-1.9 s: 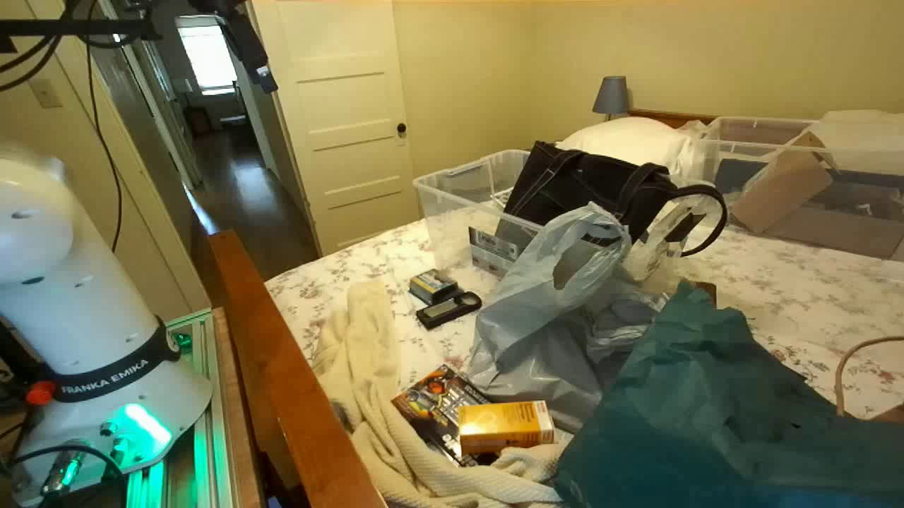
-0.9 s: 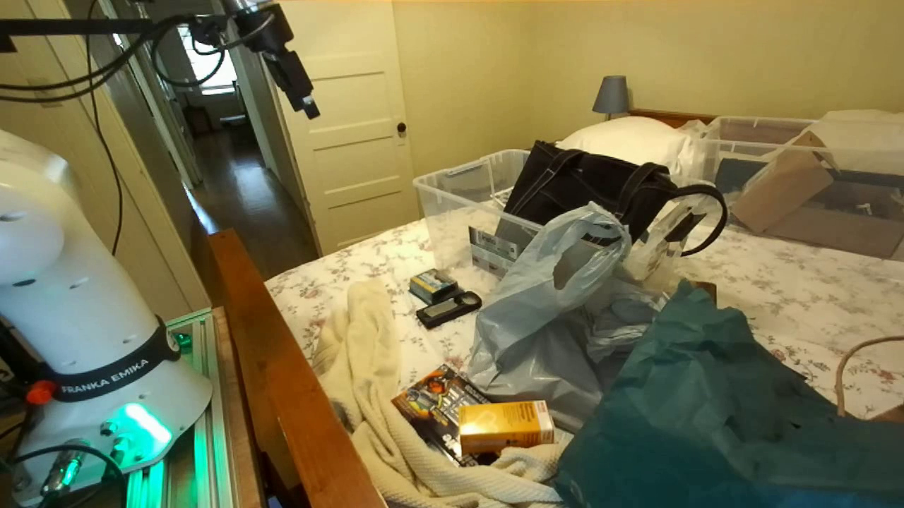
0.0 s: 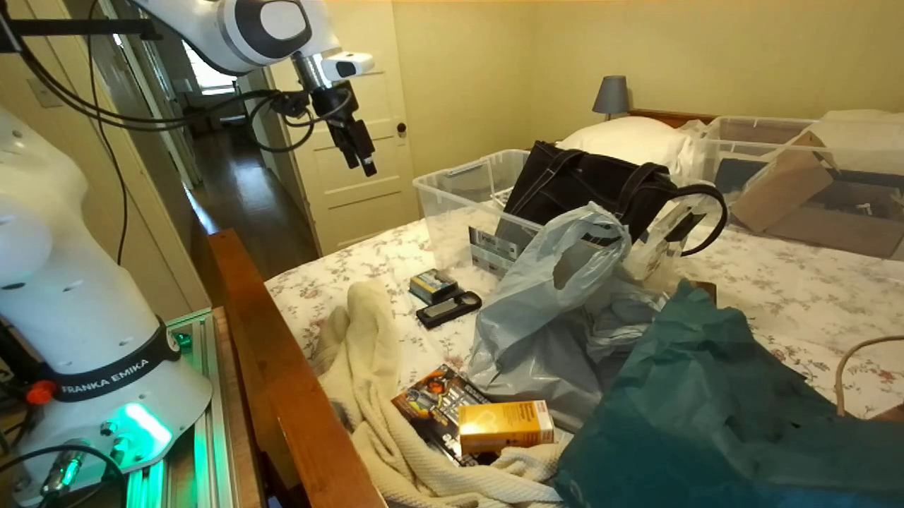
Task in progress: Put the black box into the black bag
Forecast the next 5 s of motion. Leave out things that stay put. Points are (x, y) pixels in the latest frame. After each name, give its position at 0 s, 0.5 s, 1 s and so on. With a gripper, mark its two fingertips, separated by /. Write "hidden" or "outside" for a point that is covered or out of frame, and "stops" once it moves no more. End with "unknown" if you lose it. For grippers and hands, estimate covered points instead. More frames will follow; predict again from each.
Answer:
gripper: (372, 174)/(357, 167) (378, 193)/(364, 183) (402, 231)/(389, 216) (413, 252)/(401, 234) (417, 263)/(406, 245) (421, 271)/(411, 254) (423, 284)/(415, 269) (427, 293)/(416, 278) (430, 295)/(419, 279) (428, 289)/(422, 281) (427, 284)/(426, 283)

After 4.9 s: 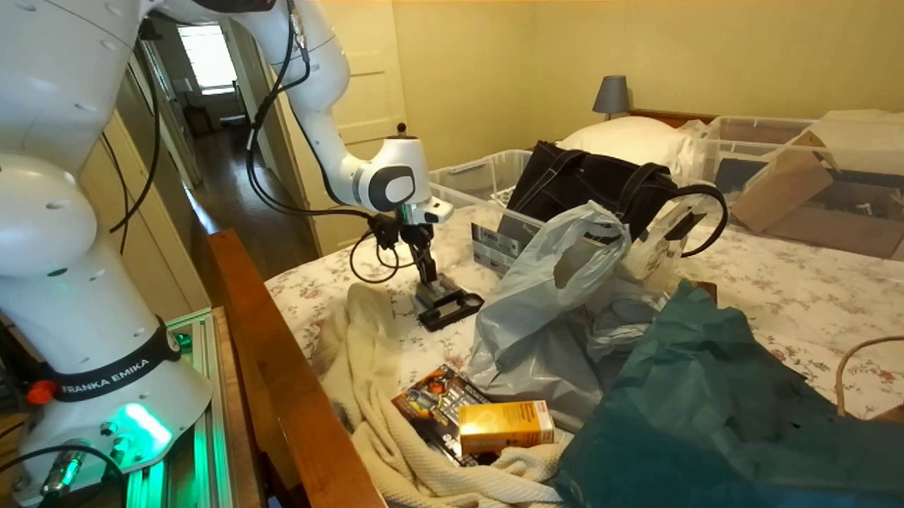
black battery box: (438, 291) (440, 293) (442, 294) (444, 297) (445, 298) (448, 298) (451, 299) (454, 300) (456, 301) (455, 306) (453, 309)
flat black handheld device: (452, 312) (454, 314) (456, 316) (459, 318) (460, 319) (462, 320) (464, 321) (466, 322) (468, 324) (471, 329) (473, 332)
gripper: (426, 284)/(425, 283) (430, 288)/(428, 283) (427, 297)/(425, 284) (424, 305)/(426, 287) (423, 308)/(431, 287) (423, 310)/(434, 288) (428, 312)/(438, 293) (431, 310)/(436, 300) (431, 305)/(431, 303) (424, 312)/(427, 309) (415, 313)/(427, 304)

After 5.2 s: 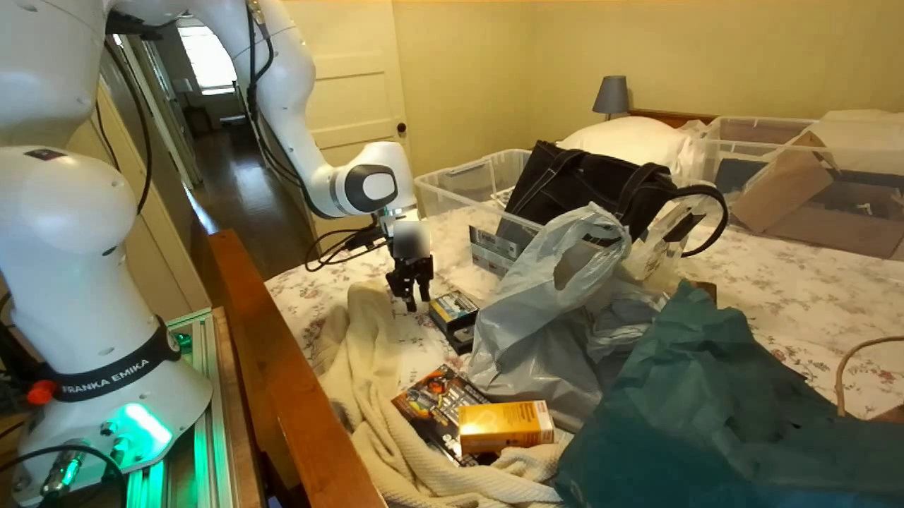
gripper: (413, 310)/(426, 301) (408, 306)/(428, 291) (416, 311)/(433, 298) (421, 304)/(435, 296) (415, 297)/(426, 294) (422, 295)/(432, 293) (437, 291)/(442, 294) (445, 290)/(447, 294) (449, 296)/(447, 301) (451, 301)/(446, 307) (456, 304)/(449, 311)

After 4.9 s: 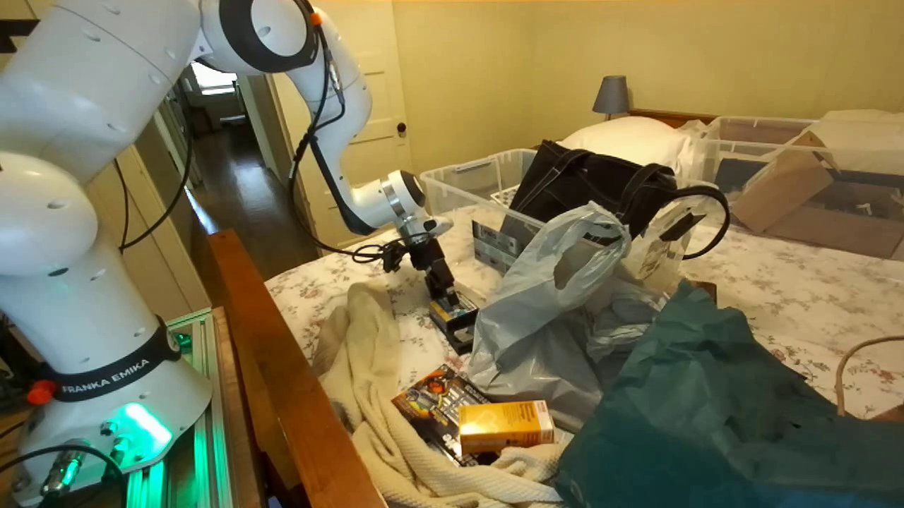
black battery box: (453, 309) (453, 310) (454, 312) (455, 313) (453, 313) (436, 317) (430, 315) (426, 312) (433, 300) (432, 296) (427, 290)
gripper: (455, 304)/(448, 311) (457, 302)/(450, 311) (456, 302)/(451, 313) (455, 308)/(453, 315) (454, 309)/(454, 314) (431, 311)/(435, 317) (413, 319)/(421, 324) (418, 314)/(427, 314) (426, 296)/(435, 293) (424, 299)/(433, 296) (416, 296)/(429, 292)

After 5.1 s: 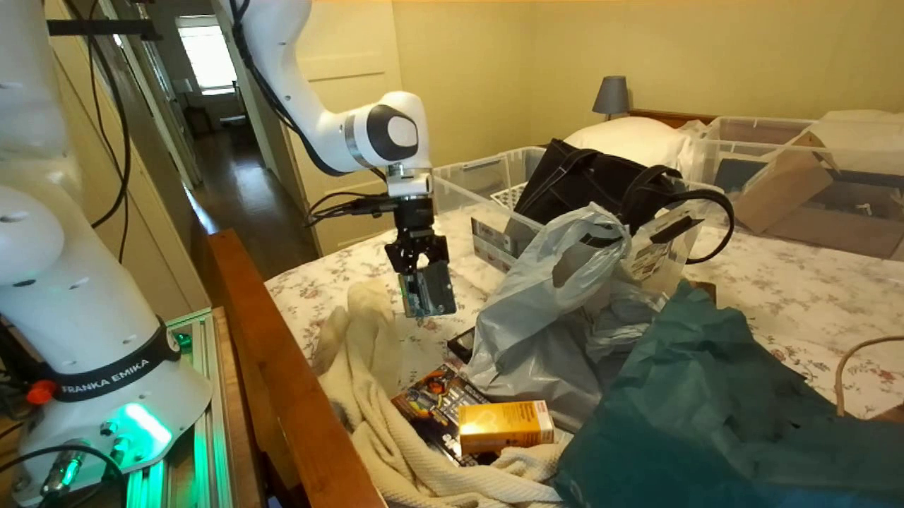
black battery box: (427, 289) (424, 267) (425, 233) (427, 208) (438, 189) (459, 155) (487, 137) (508, 133) (523, 133) (539, 135) (559, 145)
gripper: (416, 293)/(430, 289) (413, 270)/(429, 264) (405, 242)/(422, 235) (415, 209)/(432, 200) (416, 206)/(434, 198) (445, 161)/(461, 151) (473, 140)/(488, 131) (498, 137)/(511, 128) (502, 137)/(516, 128) (526, 140)/(539, 131) (547, 151)/(559, 142)

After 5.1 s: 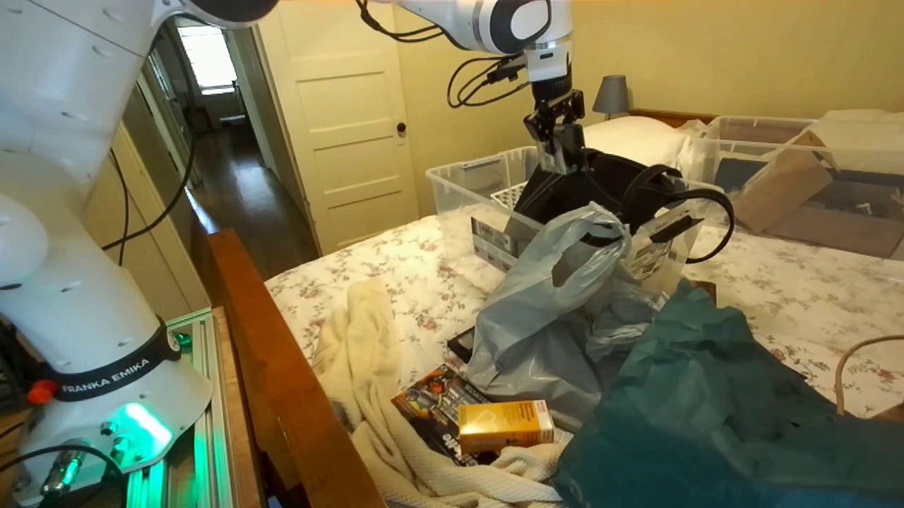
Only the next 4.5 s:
black battery box: (564, 148) (572, 164) (572, 179) (561, 193) hidden hidden hidden hidden hidden hidden
gripper: (551, 154)/(564, 146) (563, 167)/(575, 160) (568, 181)/(580, 173) (547, 200)/(559, 196) (525, 204)/(539, 201) (537, 183)/(565, 173) (553, 162)/(575, 147) (553, 162)/(560, 148) (549, 156)/(541, 143) (539, 158)/(525, 145)

